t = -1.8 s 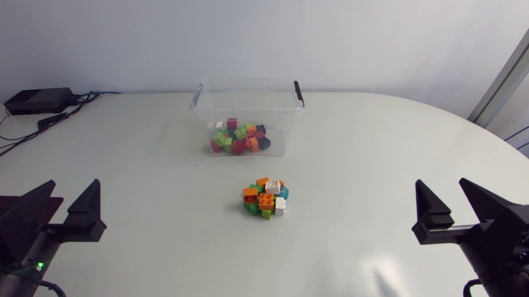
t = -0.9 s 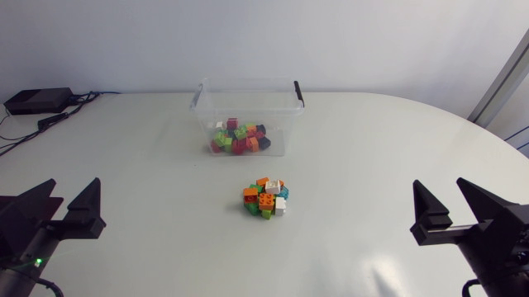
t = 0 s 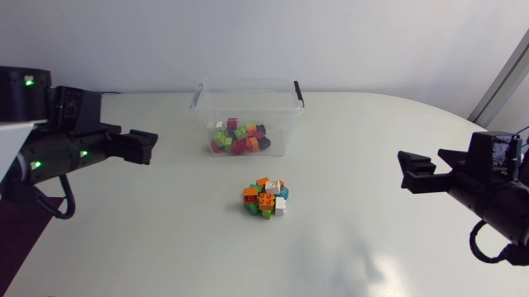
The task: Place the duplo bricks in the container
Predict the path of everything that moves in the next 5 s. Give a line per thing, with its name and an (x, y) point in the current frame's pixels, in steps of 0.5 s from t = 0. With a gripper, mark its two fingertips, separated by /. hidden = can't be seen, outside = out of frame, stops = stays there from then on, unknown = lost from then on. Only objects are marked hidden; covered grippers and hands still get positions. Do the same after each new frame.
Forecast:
orange duplo brick: (250, 196) (250, 196) (250, 196) (250, 196) (250, 196) (251, 197) (252, 196) (250, 187) (244, 180) (238, 173) (233, 167)
robot's left gripper: (124, 133)/(161, 142) (181, 158)/(203, 182) (213, 174)/(221, 203) (235, 178)/(238, 208) (247, 185)/(248, 212) (254, 199)/(254, 211) (253, 201)/(253, 208) (250, 187)/(250, 195) (237, 172)/(238, 180) (237, 171)/(237, 179) (234, 166)/(234, 174)
robot's right gripper: (393, 157)/(435, 156) (379, 179)/(417, 177) (357, 200)/(388, 187) (341, 207)/(365, 185) (322, 212)/(342, 187) (312, 213)/(332, 186) (290, 219)/(306, 189) (274, 222)/(286, 190) (269, 230)/(278, 198) (266, 230)/(274, 199) (264, 225)/(270, 194)

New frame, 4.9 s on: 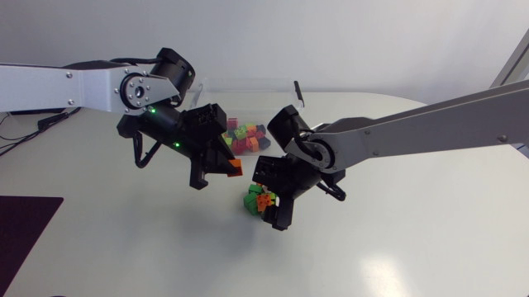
orange duplo brick: (234, 167) (230, 164) (226, 161) (229, 136) (233, 97) (231, 80) (226, 104) (222, 130) hidden hidden hidden
orange duplo brick: (264, 201) (263, 203) (262, 205) (270, 192) (274, 163) (270, 130) (265, 106) (261, 91) (263, 94) (273, 120) (278, 136)
robot's left gripper: (236, 168)/(236, 176) (231, 164)/(232, 172) (229, 162)/(229, 170) (228, 146)/(229, 154) (235, 97)/(238, 104) (229, 76)/(233, 81) (219, 68)/(236, 83) (216, 81)/(232, 108) (233, 121)/(241, 151) (238, 141)/(244, 174) (245, 149)/(250, 183)
robot's right gripper: (264, 224)/(271, 193) (264, 224)/(267, 194) (264, 216)/(265, 204) (271, 211)/(272, 199) (279, 184)/(282, 172) (270, 138)/(276, 128) (263, 115)/(269, 108) (259, 99)/(266, 93) (260, 87)/(267, 82) (255, 84)/(268, 76) (260, 86)/(281, 72)

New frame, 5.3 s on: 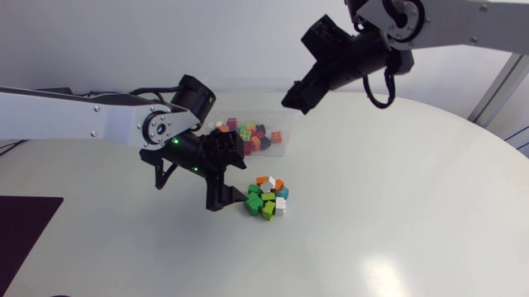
large green duplo brick: (253, 204) (253, 204) (253, 204) (254, 207) (258, 209) (260, 211) (259, 213) (250, 192) (246, 130) (248, 94) (246, 87)
robot's left gripper: (246, 170)/(247, 205) (241, 193)/(236, 223) (244, 203)/(238, 230) (247, 206)/(239, 234) (253, 199)/(247, 227) (261, 207)/(255, 232) (264, 217)/(262, 227) (252, 190)/(249, 202) (246, 131)/(246, 143) (250, 94)/(253, 105) (247, 84)/(250, 93)
robot's right gripper: (280, 107)/(301, 86) (295, 178)/(312, 152) (294, 185)/(311, 158) (293, 189)/(309, 161) (294, 192)/(310, 164) (294, 192)/(310, 163) (294, 192)/(310, 163) (293, 204)/(306, 172) (289, 230)/(296, 198) (288, 223)/(293, 193) (291, 222)/(294, 194)

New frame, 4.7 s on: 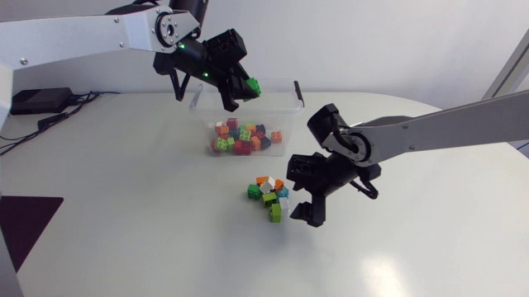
large green duplo brick: (251, 87) (242, 86) (237, 98) (238, 130) stops
white duplo brick: (284, 206) (284, 206) (284, 206) hidden (294, 206) (302, 179) (297, 144) (291, 113) (287, 93) (283, 88) hidden
small green duplo brick: (254, 191) (254, 191) (252, 191) (249, 191) (249, 191) (249, 191) (249, 191) (249, 191) (246, 184) (238, 162) (233, 136)
lime green duplo brick: (269, 199) (268, 200) (265, 202) (259, 205) stops
white duplo brick: (268, 184) (267, 186) (265, 189) (264, 194) stops
translucent blue duplo brick: (282, 193) (280, 195) (277, 198) (271, 203) stops
robot's left gripper: (254, 89)/(256, 99) (244, 83)/(247, 92) (234, 74)/(243, 96) (223, 54)/(236, 83) (222, 89)/(230, 123) (241, 153)/(240, 186) (249, 175)/(246, 205) (252, 186)/(249, 210) (246, 196)/(244, 204) (241, 163)/(240, 171) (233, 139)/(233, 147)
robot's right gripper: (292, 223)/(295, 193) (291, 224)/(293, 196) (281, 225)/(282, 198) (281, 222)/(281, 208) (292, 220)/(292, 208) (297, 191)/(300, 179) (292, 156)/(296, 146) (286, 122)/(293, 113) (281, 102)/(288, 94) (273, 95)/(281, 88) (258, 98)/(274, 85)

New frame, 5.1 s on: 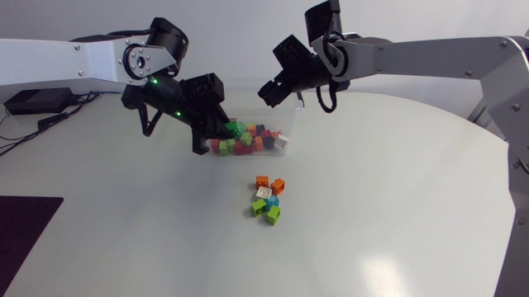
small green duplo brick: (231, 130) (233, 78) (235, 66) (236, 103) (227, 117) (219, 122) (219, 122) (219, 122) (219, 122) hidden hidden
robot's left gripper: (233, 132)/(233, 140) (235, 80)/(238, 87) (235, 72)/(239, 78) (233, 69)/(242, 82) (224, 64)/(240, 88) (221, 82)/(234, 112) (221, 124)/(226, 157) (227, 153)/(228, 189) (234, 175)/(237, 209) (244, 185)/(253, 215) (245, 187)/(257, 215)
robot's right gripper: (257, 98)/(275, 83) (269, 98)/(292, 79) (280, 152)/(300, 129) (282, 176)/(299, 151) (281, 190)/(297, 166) (276, 190)/(293, 170) (272, 196)/(289, 177) (271, 195)/(288, 178) (277, 196)/(284, 187) (285, 194)/(292, 187) (296, 183)/(304, 176)

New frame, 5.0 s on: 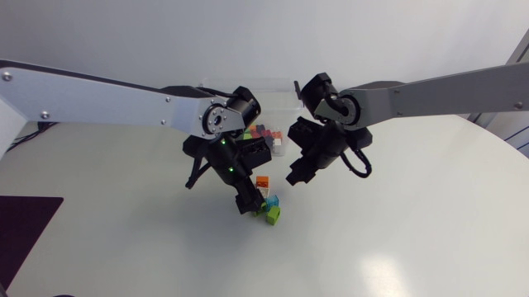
orange duplo brick: hidden (314, 151) (336, 130) (342, 125) (336, 101) (303, 95) (282, 96) hidden (268, 126) (279, 130) (279, 130)
lime green duplo brick: (259, 207) hidden hidden hidden (250, 191) (238, 160) (229, 117) (222, 90) (225, 78) (234, 80) (248, 120)
robot's left gripper: (245, 187)/(257, 215) (247, 195)/(260, 221) (249, 201)/(258, 218) (255, 208)/(261, 218) (248, 195)/(253, 202) (231, 163)/(236, 170) (223, 118)/(228, 124) (219, 93)/(225, 99) (223, 81)/(229, 86) (232, 82)/(238, 87) (229, 83)/(247, 95)
robot's right gripper: (296, 183)/(304, 176) (312, 162)/(321, 157) (333, 141)/(342, 135) (339, 136)/(349, 131) (336, 109)/(346, 104) (298, 105)/(308, 101) (278, 106)/(287, 102) (269, 95)/(278, 92) (262, 97)/(284, 89) (277, 122)/(302, 108) (282, 188)/(303, 166)

